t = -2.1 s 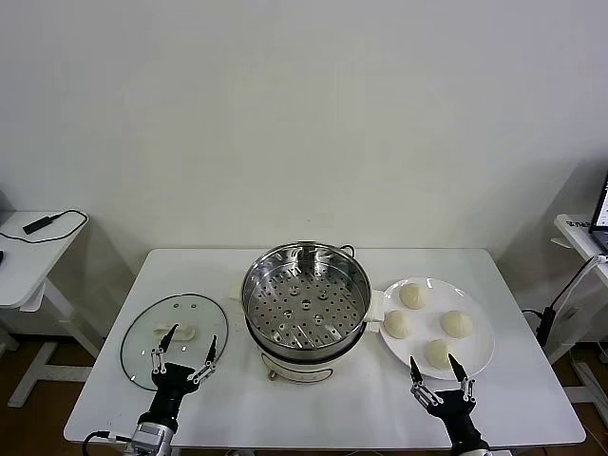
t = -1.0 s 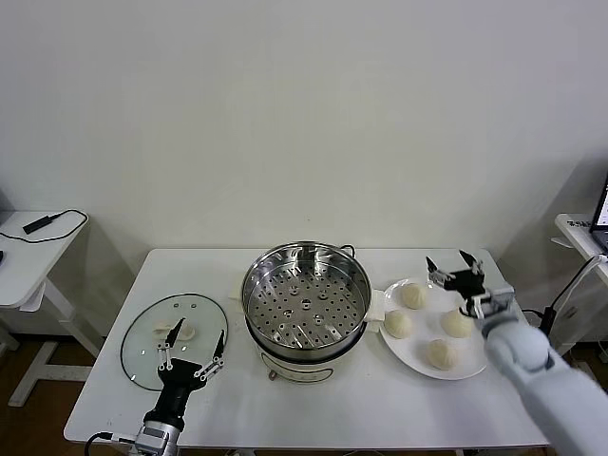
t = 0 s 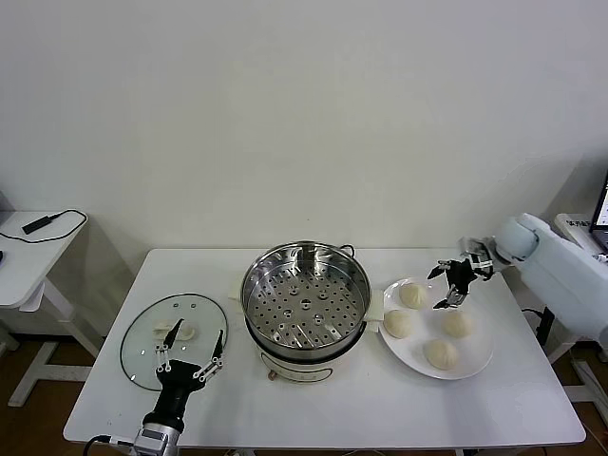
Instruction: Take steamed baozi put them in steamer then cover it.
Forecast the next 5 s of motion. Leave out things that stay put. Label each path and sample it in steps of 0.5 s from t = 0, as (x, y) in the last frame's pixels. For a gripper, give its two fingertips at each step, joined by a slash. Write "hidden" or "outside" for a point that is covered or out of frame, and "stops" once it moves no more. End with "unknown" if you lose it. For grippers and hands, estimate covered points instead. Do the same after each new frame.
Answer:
white baozi: (413, 295) (413, 295) (413, 295) (391, 285) (364, 272) (336, 258) (311, 270) (303, 276) stops
robot's right gripper: (433, 278)/(439, 308) (420, 281)/(427, 309) (417, 284)/(425, 307) (414, 254)/(429, 276) (370, 226)/(396, 245) (323, 252)/(351, 264) (301, 263)/(329, 272) (293, 267)/(326, 277) (327, 243)/(359, 262) (399, 260)/(418, 290) (402, 293)/(414, 323)

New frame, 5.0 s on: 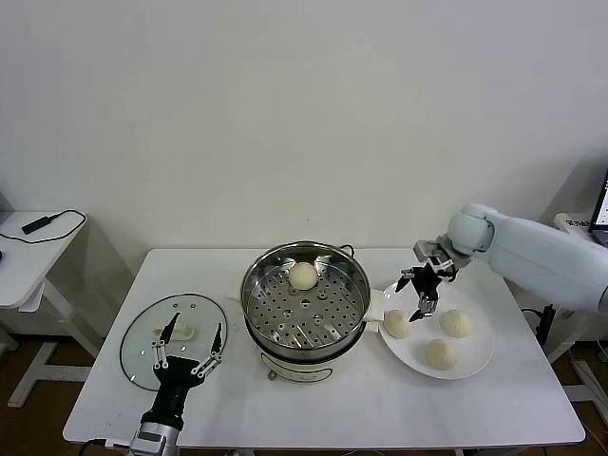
white baozi: (398, 324) (398, 324) (402, 319) (396, 294) (356, 267) (302, 278) (280, 295) (274, 302) stops
robot's right gripper: (402, 293)/(414, 323) (398, 307)/(409, 337) (401, 309)/(410, 334) (404, 275)/(417, 300) (347, 249)/(361, 275) (300, 267)/(313, 292) (280, 283)/(292, 307) (275, 283)/(290, 314) (328, 258)/(346, 290) (424, 288)/(443, 320) (439, 324)/(457, 357)

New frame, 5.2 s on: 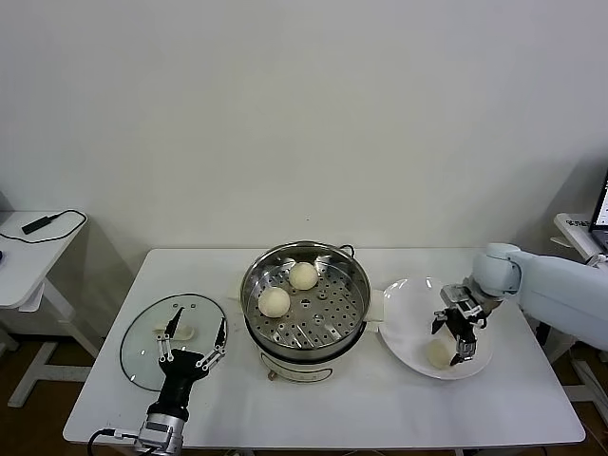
white baozi: (441, 353) (441, 343) (425, 306) (367, 292) (326, 299) (320, 312) (314, 324) (312, 330) stops
robot's right gripper: (439, 332)/(456, 364) (441, 340)/(455, 366) (424, 292)/(442, 316) (350, 259)/(378, 276) (310, 305)/(341, 308) (305, 328)/(336, 323) (302, 319)/(341, 314) (364, 258)/(394, 284) (447, 278)/(465, 310) (459, 304)/(472, 335) (456, 308)/(467, 337)

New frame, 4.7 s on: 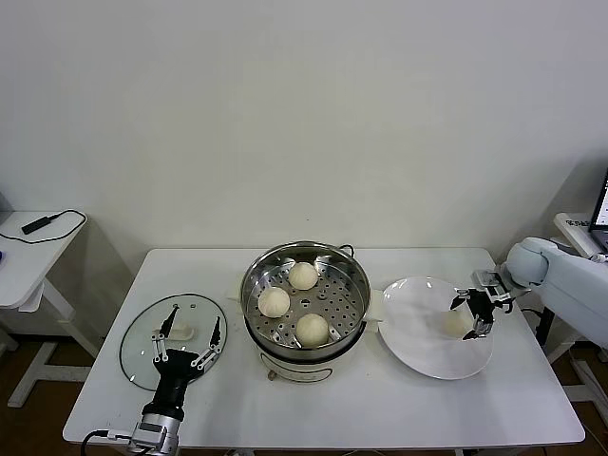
white baozi: (457, 323) (457, 323) (431, 287) (377, 264) (347, 279) (341, 287) (339, 294) stops
robot's left gripper: (175, 308)/(218, 317) (176, 308)/(219, 317) (178, 305)/(222, 315) (181, 303)/(224, 313) (178, 301)/(222, 311) (175, 302)/(219, 311) (173, 301)/(217, 310) (172, 300)/(216, 309) (174, 298)/(218, 309) (172, 288)/(212, 302) (168, 303)/(190, 325)
robot's right gripper: (457, 307)/(469, 338) (458, 311)/(466, 334) (441, 274)/(450, 296) (371, 250)/(383, 273) (345, 270)/(358, 293) (341, 274)/(354, 297) (339, 279)/(353, 304) (335, 277)/(352, 306) (305, 236)/(313, 272) (342, 136)/(314, 169) (449, 181)/(409, 192)

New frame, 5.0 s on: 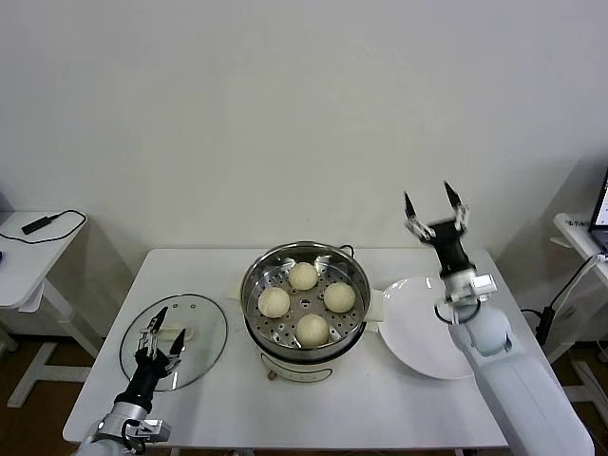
glass lid with white handle: (174, 342) (174, 342) (174, 342) (174, 342) (174, 342) (172, 342) (161, 331) (161, 276) (241, 261) (299, 275) (305, 285)
robot's left gripper: (168, 303)/(190, 325) (163, 318)/(173, 340) (167, 311)/(175, 332) (170, 302)/(177, 323) (173, 304)/(178, 319) (174, 311)/(176, 314) (163, 301)/(165, 304) (148, 247)/(151, 250) (216, 218)/(219, 222) (291, 231)/(293, 235) (307, 241)/(307, 245)
robot's right gripper: (449, 181)/(409, 192) (482, 242)/(442, 245) (494, 270)/(453, 270) (500, 278)/(459, 278) (500, 278)/(459, 277) (497, 277)/(455, 277) (492, 277)/(450, 277) (492, 281)/(451, 281) (494, 287)/(453, 287) (493, 290)/(453, 288) (490, 291)/(450, 290)

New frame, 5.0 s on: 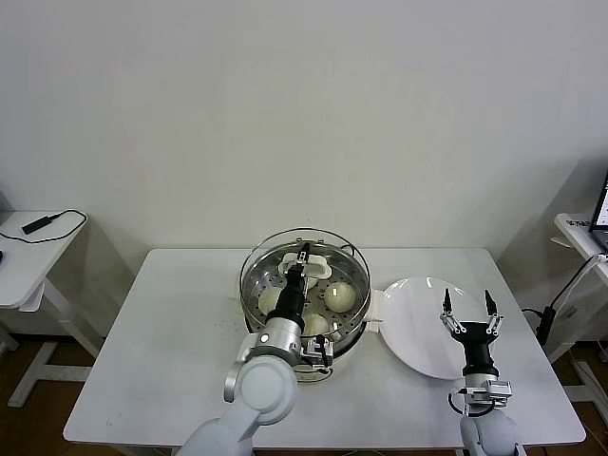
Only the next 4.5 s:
robot's left gripper: (307, 241)/(307, 245) (310, 249)/(310, 253) (311, 250)/(311, 255) (308, 252)/(308, 256) (310, 255)/(310, 259) (309, 256)/(309, 260) (306, 248)/(306, 268) (301, 249)/(304, 278) (259, 234)/(275, 265) (194, 239)/(233, 258)
robot's right gripper: (490, 291)/(450, 290) (490, 293)/(450, 291) (490, 292)/(451, 290) (491, 291)/(451, 290) (491, 290)/(451, 289) (491, 290)/(451, 288) (489, 289)/(450, 288) (488, 287)/(448, 285) (493, 288)/(453, 286) (484, 302)/(447, 300)

